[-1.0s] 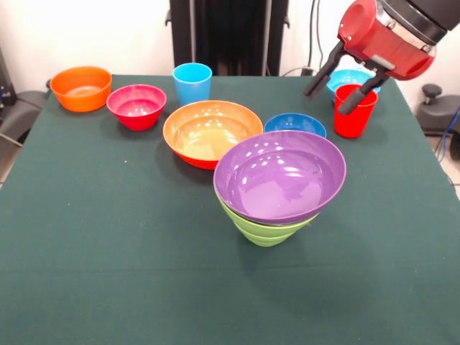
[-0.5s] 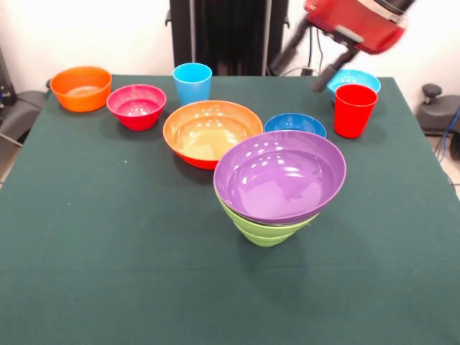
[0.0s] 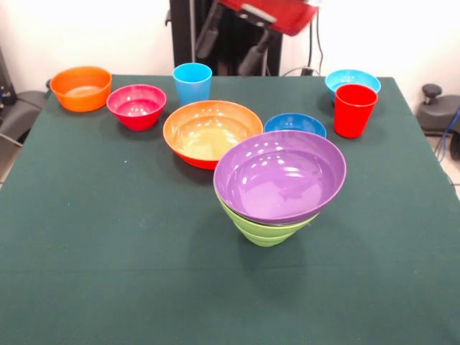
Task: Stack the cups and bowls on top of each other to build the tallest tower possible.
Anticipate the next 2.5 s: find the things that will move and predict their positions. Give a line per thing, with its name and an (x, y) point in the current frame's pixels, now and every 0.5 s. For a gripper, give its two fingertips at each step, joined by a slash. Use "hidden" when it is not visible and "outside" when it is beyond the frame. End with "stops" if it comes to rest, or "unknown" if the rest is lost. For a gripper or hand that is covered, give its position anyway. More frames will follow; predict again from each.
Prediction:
gripper: (246, 74)/(214, 59) (197, 77)/(163, 66) (180, 79)/(146, 71) (191, 91)/(158, 85) (174, 106)/(146, 113) (161, 95)/(143, 110)

